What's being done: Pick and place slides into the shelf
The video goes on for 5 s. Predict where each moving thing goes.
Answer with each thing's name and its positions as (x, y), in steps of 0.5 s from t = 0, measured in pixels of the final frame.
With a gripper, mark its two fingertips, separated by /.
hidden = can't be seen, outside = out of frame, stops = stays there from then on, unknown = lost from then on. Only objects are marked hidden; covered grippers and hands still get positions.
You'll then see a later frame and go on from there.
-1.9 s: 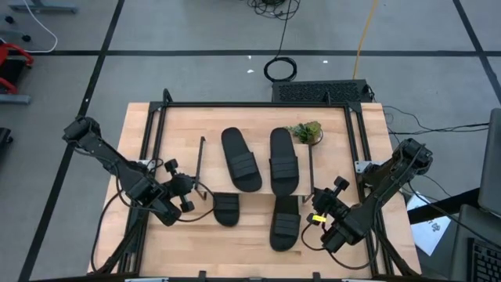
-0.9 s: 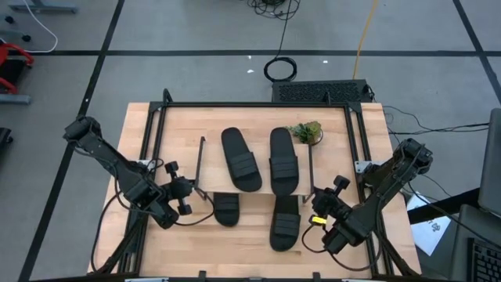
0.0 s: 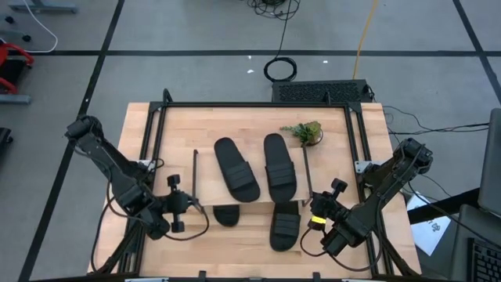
robot's left gripper: (201, 199)/(201, 199) (202, 202)/(202, 202) (202, 206)/(202, 206) (195, 202)/(195, 202) (196, 208)/(196, 209) (195, 208)/(195, 209) (187, 205)/(187, 205) (182, 211)/(182, 211) (186, 211)/(186, 211) stops
robot's right gripper: (307, 190)/(307, 190) (307, 201)/(307, 201) (307, 203)/(307, 203) (308, 202)/(308, 202) (308, 202)/(308, 202) (309, 201)/(309, 201) (321, 198)/(321, 198) (329, 254)/(329, 254) (290, 269)/(290, 269) (273, 263)/(273, 259) (279, 253)/(279, 242)

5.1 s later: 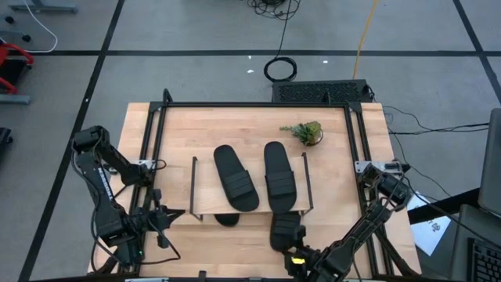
black slide sandal: (286, 219) (285, 218) (285, 215) (279, 222) (274, 220) (272, 211) stops
robot's right gripper: (280, 250)/(279, 240) (278, 240)/(279, 232) (284, 227)/(285, 219) (277, 234)/(277, 234) (272, 231)/(272, 231) (271, 219)/(271, 219) (271, 227)/(271, 223) (273, 240)/(275, 232) (297, 199)/(297, 199) (314, 186)/(314, 186) (307, 194)/(307, 194)

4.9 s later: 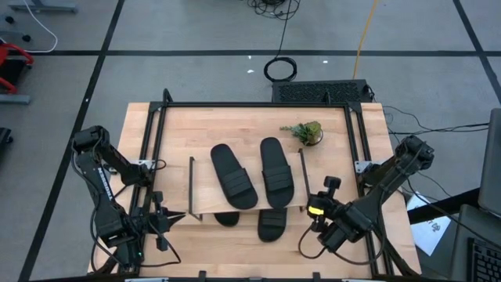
wooden shelf with metal frame: (248, 182) (246, 183) (246, 183) (252, 193) stops
black slide sandal: (234, 177) (232, 178) (232, 178) (237, 186) stops
black slide sandal: (276, 173) (275, 175) (275, 175) (281, 185) stops
robot's left gripper: (186, 214)/(186, 215) (187, 212)/(187, 213) (191, 207)/(191, 208) (197, 212)/(197, 213) (198, 215)/(198, 216) (190, 212)/(190, 212) (178, 206)/(178, 206) (176, 191)/(176, 191) (181, 225)/(181, 225) (194, 177)/(194, 177) (183, 168)/(183, 168)
robot's right gripper: (309, 193)/(309, 193) (306, 196)/(306, 196) (306, 197)/(306, 197) (307, 210)/(307, 210) (309, 217)/(309, 217) (316, 217)/(316, 217) (332, 207)/(332, 207) (330, 199)/(330, 199) (324, 214)/(324, 214) (306, 163)/(306, 163) (323, 163)/(323, 163)

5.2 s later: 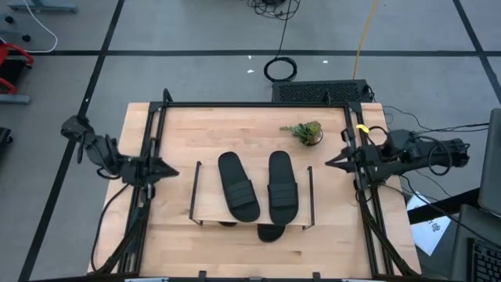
robot's left gripper: (181, 173)/(181, 173) (189, 161)/(189, 161) (187, 154)/(187, 154) (187, 152)/(187, 152) (192, 161)/(192, 161) (193, 167)/(193, 167) (193, 161)/(193, 161) (194, 166)/(194, 166) (194, 171)/(194, 171) stops
robot's right gripper: (325, 163)/(325, 163) (327, 167)/(327, 167) (330, 165)/(330, 165) (333, 163)/(333, 163) (324, 164)/(324, 164) (321, 172)/(321, 172) (319, 170)/(319, 170) (315, 170)/(315, 170) stops

